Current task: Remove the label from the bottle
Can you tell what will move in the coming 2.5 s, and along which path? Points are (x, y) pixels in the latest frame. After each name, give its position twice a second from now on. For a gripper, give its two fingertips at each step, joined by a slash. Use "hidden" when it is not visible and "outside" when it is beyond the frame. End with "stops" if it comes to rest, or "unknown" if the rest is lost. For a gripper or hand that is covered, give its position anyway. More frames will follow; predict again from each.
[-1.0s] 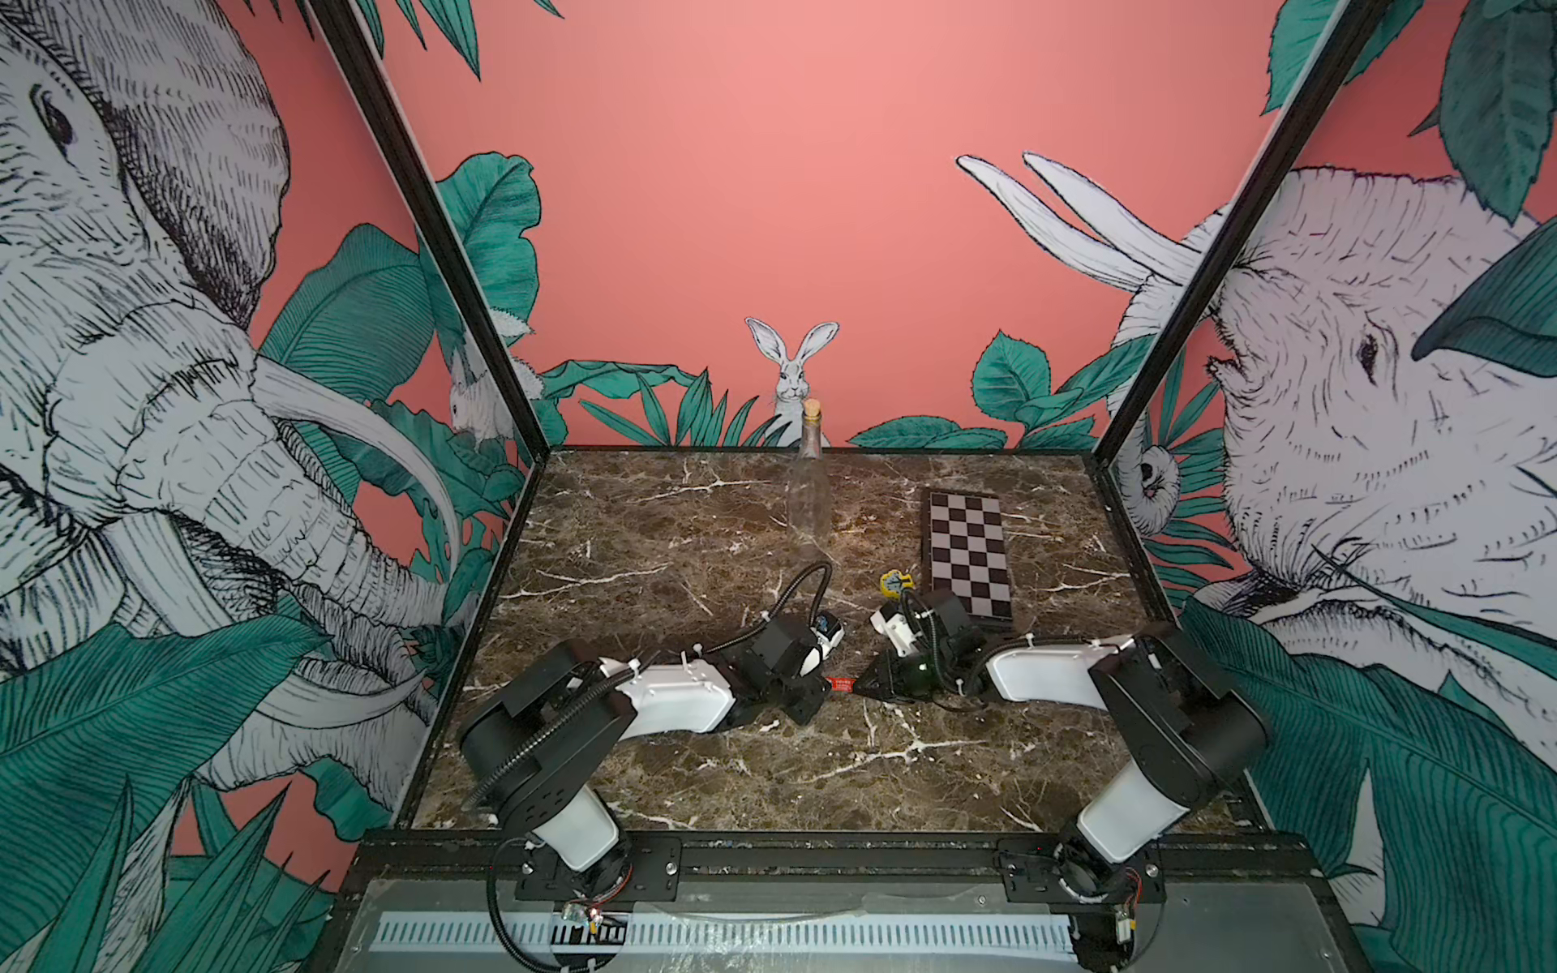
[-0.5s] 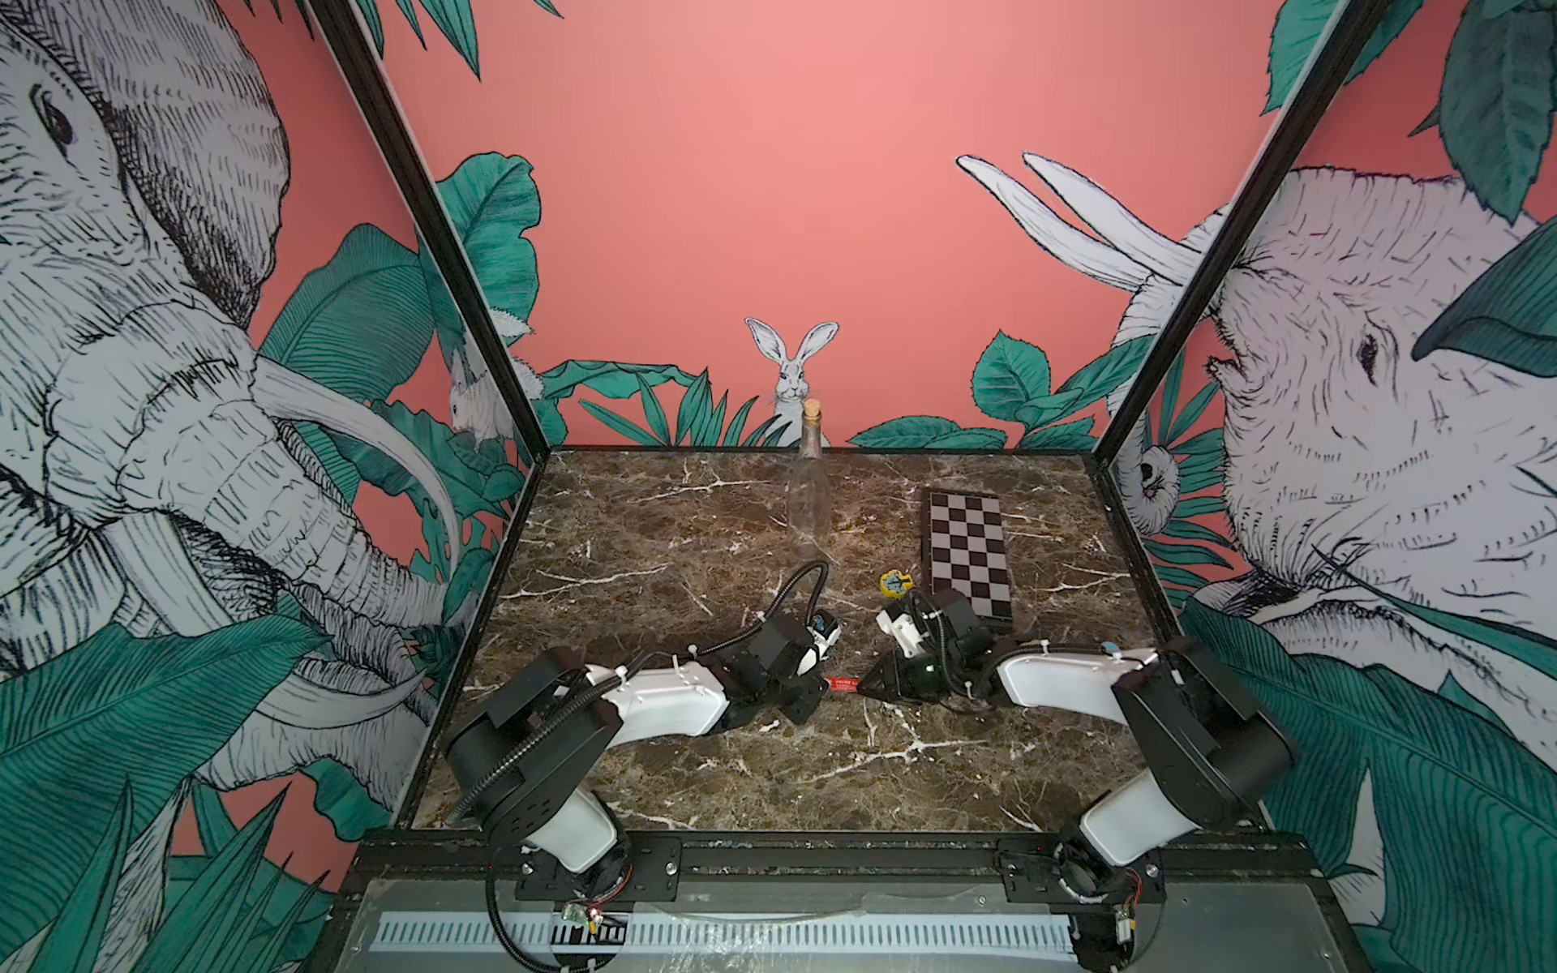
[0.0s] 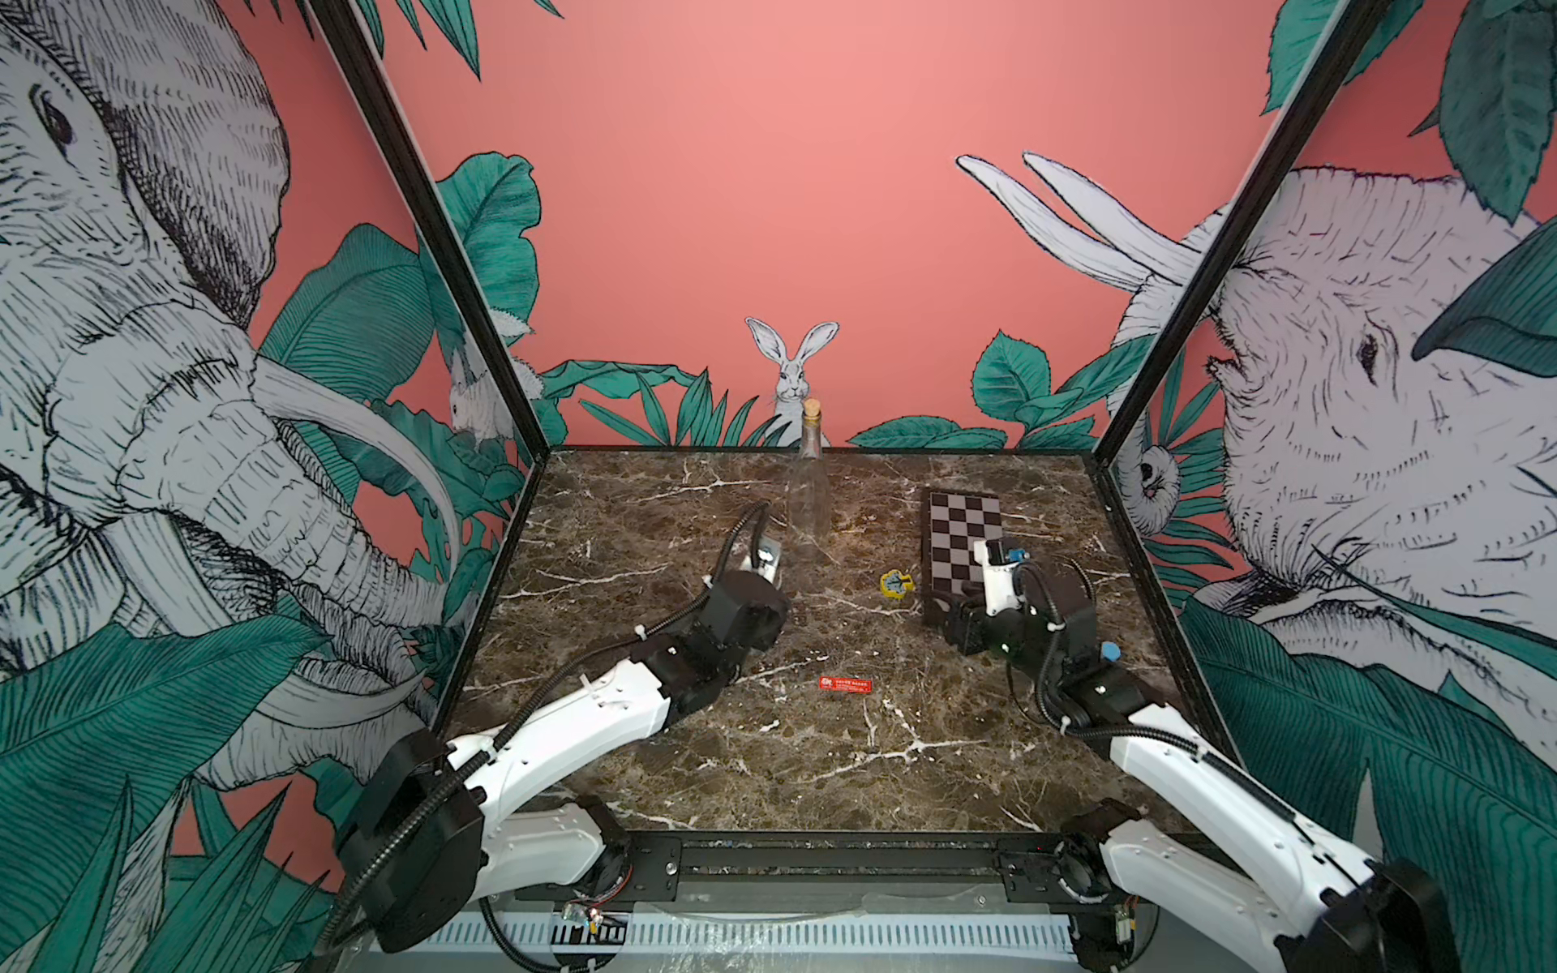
robot's left gripper: (735, 577)/(777, 593) (621, 574)/(663, 583) (628, 569)/(669, 577) (607, 577)/(662, 581) stops
robot's right gripper: (926, 593)/(953, 588) (995, 587)/(1033, 583) (1006, 582)/(1043, 581) (1005, 589)/(1042, 589) (1007, 576)/(1064, 579) (1005, 578)/(1063, 581)

